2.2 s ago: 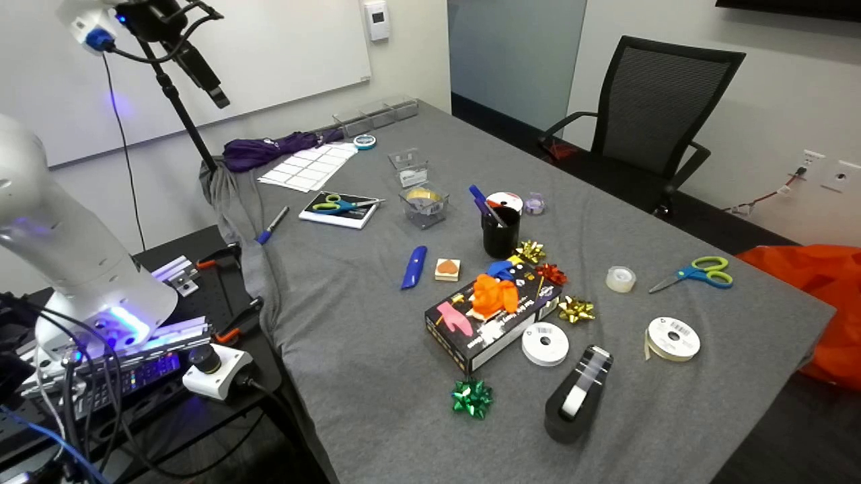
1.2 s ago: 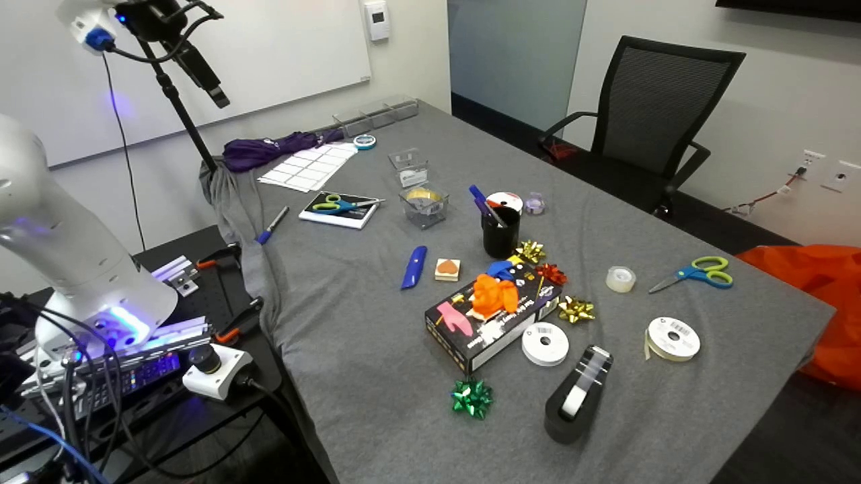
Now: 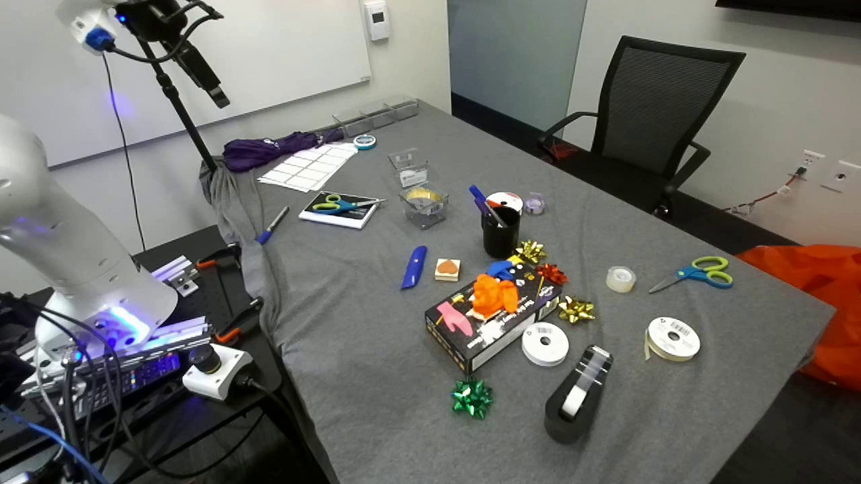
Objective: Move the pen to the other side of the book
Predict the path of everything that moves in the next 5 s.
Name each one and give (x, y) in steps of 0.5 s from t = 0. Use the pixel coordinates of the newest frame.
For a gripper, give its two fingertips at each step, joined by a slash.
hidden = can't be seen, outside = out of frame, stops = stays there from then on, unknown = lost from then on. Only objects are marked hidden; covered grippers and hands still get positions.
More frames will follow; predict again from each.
gripper: (225, 102)/(204, 84) (227, 104)/(206, 87) (227, 105)/(207, 88) (237, 106)/(216, 94) (263, 141)/(241, 135) (291, 163)/(267, 156) (303, 184)/(279, 175) (302, 187)/(277, 178) (295, 203)/(271, 194) (292, 218)/(272, 206) (292, 230)/(271, 218)

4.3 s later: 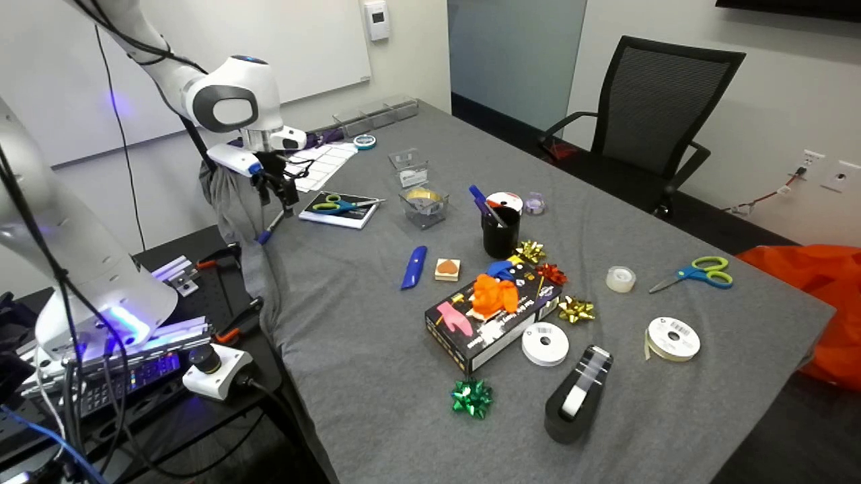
grey pen with blue cap: (273, 225) (273, 225) (273, 225) (275, 225) (277, 226) (276, 219) (274, 191) (300, 168) (326, 151) (350, 147) (366, 163)
gripper: (290, 214)/(268, 203) (295, 226)/(275, 214) (289, 232)/(266, 222) (282, 234)/(264, 228) (275, 236)/(269, 234) (272, 230)/(267, 228) (268, 202)/(263, 200) (287, 180)/(282, 177) (319, 159)/(315, 155) (340, 150)/(339, 146) (353, 169)/(353, 165)

